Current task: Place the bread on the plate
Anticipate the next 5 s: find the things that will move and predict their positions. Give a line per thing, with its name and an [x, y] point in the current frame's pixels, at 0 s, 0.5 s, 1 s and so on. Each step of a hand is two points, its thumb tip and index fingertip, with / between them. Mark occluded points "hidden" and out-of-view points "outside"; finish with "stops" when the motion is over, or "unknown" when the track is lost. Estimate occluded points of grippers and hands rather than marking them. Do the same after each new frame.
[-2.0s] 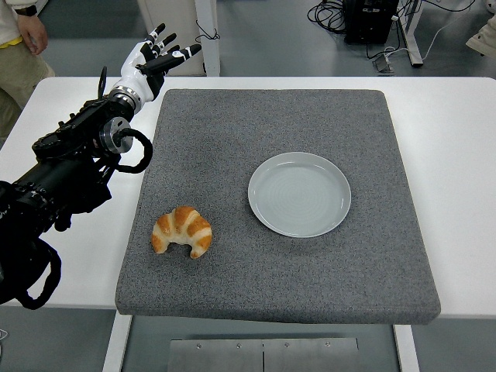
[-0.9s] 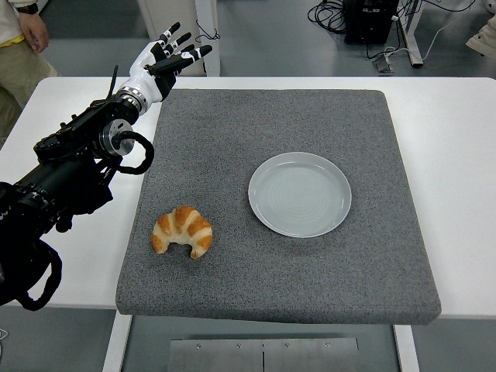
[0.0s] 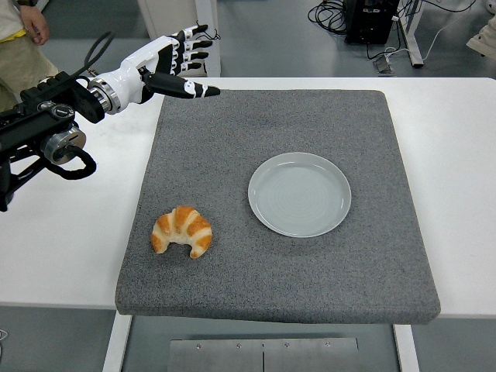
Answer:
croissant: [182, 230] [182, 230] [182, 230] [182, 230] [182, 230] [182, 230] [182, 230] [182, 230] [185, 218] [177, 187] [163, 126]
white and black robot hand: [219, 91]/[207, 27] [203, 144]/[214, 69] [200, 172]/[224, 94] [177, 212]/[212, 141] [170, 238]/[207, 170] [178, 246]/[215, 179] [181, 252]/[215, 184] [191, 249]/[217, 183] [192, 235]/[212, 196] [182, 203]/[202, 176] [168, 143]/[188, 114]
human hand: [36, 42]/[41, 44] [37, 43]/[42, 46] [36, 52]/[41, 54] [35, 58]/[40, 61] [29, 66]/[35, 69] [26, 68]/[32, 71] [26, 67]/[33, 69] [28, 64]/[34, 66] [30, 60]/[36, 62] stops

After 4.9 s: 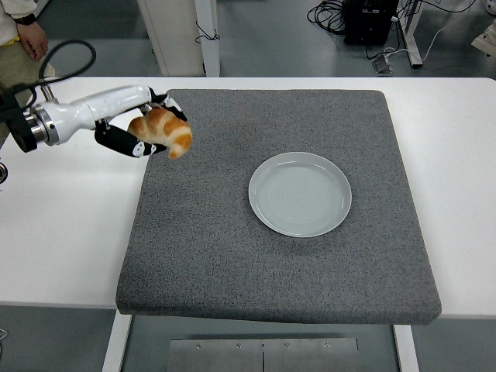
croissant: [160, 132] [173, 99] [191, 83] [256, 79] [300, 119] [319, 150] [317, 173] [310, 186] [304, 191] stops
white and black robot hand: [166, 148]/[186, 120] [179, 117]/[200, 87] [197, 101]/[219, 71] [259, 97]/[284, 69] [298, 135]/[327, 111] [316, 164]/[344, 144] [315, 186]/[341, 168] [309, 199]/[334, 181] [304, 203]/[328, 185] [302, 201]/[325, 183] [302, 205]/[345, 155]

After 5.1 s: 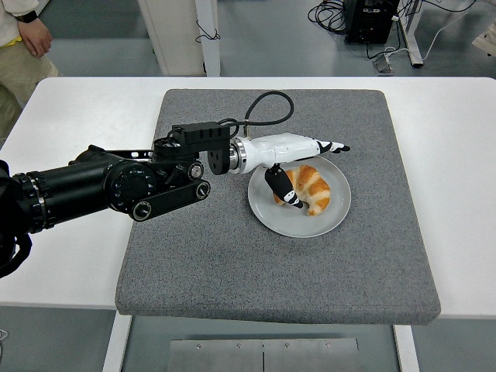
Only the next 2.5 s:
white and black robot hand: [302, 206]/[350, 149] [309, 162]/[350, 92] [313, 104]/[326, 16] [279, 55]/[262, 0] [239, 31]/[215, 0] [205, 29]/[171, 0]
human hand: [35, 54]/[40, 57] [33, 36]/[39, 38] [61, 46]/[67, 49] outside outside outside

